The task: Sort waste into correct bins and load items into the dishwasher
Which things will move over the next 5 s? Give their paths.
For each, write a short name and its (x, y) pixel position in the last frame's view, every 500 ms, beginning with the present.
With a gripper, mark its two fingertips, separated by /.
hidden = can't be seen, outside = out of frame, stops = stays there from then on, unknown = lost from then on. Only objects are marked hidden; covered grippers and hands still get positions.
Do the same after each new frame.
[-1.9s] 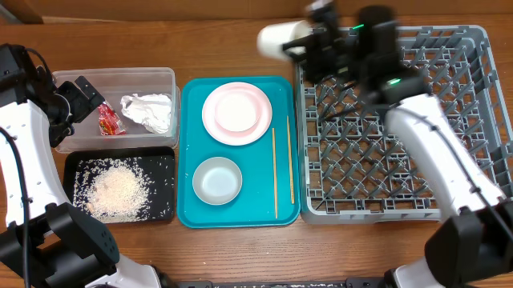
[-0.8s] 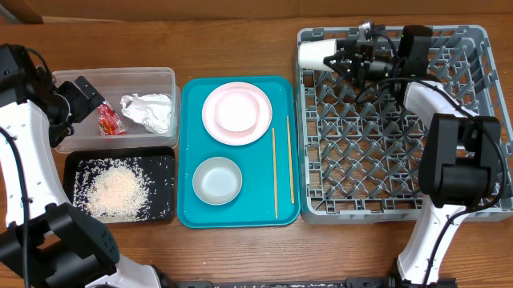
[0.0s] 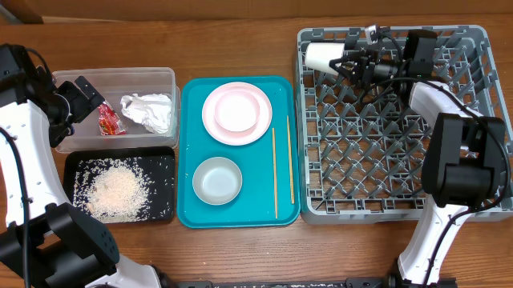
white cup: (325, 58) (330, 61) (334, 65) (338, 70) (341, 74) (341, 74) (341, 73) (343, 71) (343, 71) hidden (342, 72)
robot's right gripper: (330, 64)/(331, 64) (339, 66)/(339, 65) (347, 65)/(348, 64) (363, 64)/(365, 63) (380, 54)/(381, 54) (331, 69)/(331, 69) (339, 70)/(340, 70) (348, 66)/(348, 66) (356, 52)/(359, 52) (273, 100)/(304, 91) (259, 146)/(266, 145)

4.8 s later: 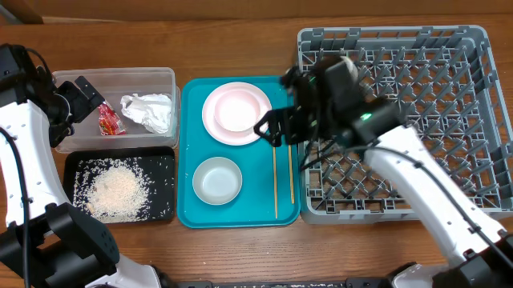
wooden chopstick: (275, 173) (275, 173) (275, 173) (275, 173) (274, 173) (270, 164) (294, 139) (353, 120) (374, 120) (368, 124) (363, 136)
robot's right gripper: (256, 134)/(278, 128) (263, 143)/(271, 143) (265, 156)/(275, 155) (272, 162)/(279, 162) (273, 165)/(279, 165) (275, 164)/(275, 164) (288, 125)/(289, 125) (368, 109)/(368, 109) (375, 108)/(375, 108) (366, 118)/(366, 118) (364, 118)/(367, 118)

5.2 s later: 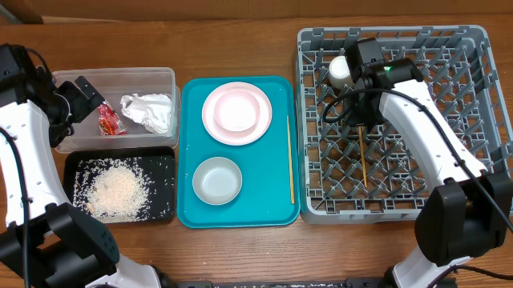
wooden chopstick: (290, 160) (290, 160) (290, 160) (290, 160) (290, 160) (290, 160) (290, 160) (289, 160) (282, 159) (275, 158) (275, 158)
robot's right gripper: (363, 118)/(366, 118) (305, 122)/(311, 122) (260, 142)/(269, 141) (263, 148)/(275, 148) (276, 150)/(288, 150) (282, 157)/(295, 158) (270, 160)/(286, 161) (280, 169)/(295, 168) (272, 164)/(284, 165) (275, 166)/(279, 166) (275, 166)/(276, 166)

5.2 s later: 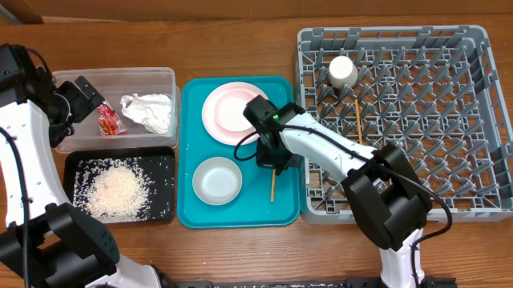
wooden chopstick: (275, 158) (295, 121) (329, 113) (362, 115) (356, 120) (350, 134) (348, 138) stops
robot's right gripper: (276, 164)/(276, 164) (291, 129)/(291, 129) (349, 117)/(349, 117) (368, 123)/(368, 123) (365, 129)/(369, 129) (357, 129)/(363, 129) (286, 135)/(293, 135) (203, 175)/(212, 168) (189, 195)/(198, 185) (199, 197)/(206, 189) (204, 202)/(211, 195)

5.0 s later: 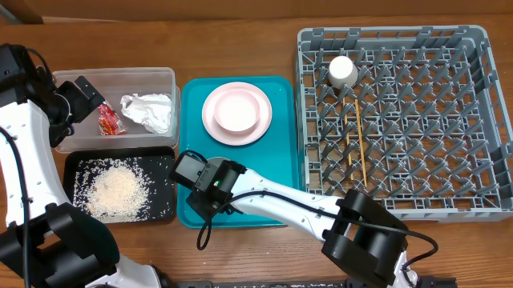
grey bowl: (217, 181) (217, 181) hidden hidden (325, 74) (332, 84) (323, 100) (321, 104) (325, 103) (329, 107) (329, 119)
robot's right gripper: (204, 202)/(211, 195) (208, 204)/(214, 199) (216, 203)/(216, 203) (225, 168)/(225, 168) (317, 77)/(317, 77) (345, 87)/(345, 87) (331, 95)/(331, 95) (329, 103)/(329, 103) (329, 103)/(329, 103) (357, 96)/(357, 97) (366, 98)/(370, 104)

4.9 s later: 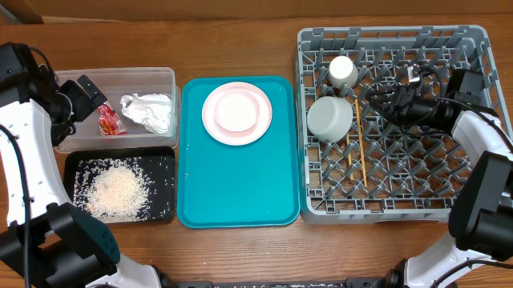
pink bowl: (236, 110) (236, 110) (236, 110) (236, 110) (236, 110) (240, 111) hidden (335, 128) (335, 137) (336, 149) (337, 161)
robot's right gripper: (365, 97)/(369, 102) (352, 93)/(353, 94) (274, 108)/(280, 106) (218, 120)/(229, 111) (228, 131)/(236, 124) (234, 126)/(235, 125) (239, 117)/(239, 117) (304, 130)/(305, 130) (334, 134)/(334, 134) (339, 159)/(339, 159) (344, 151)/(344, 151)

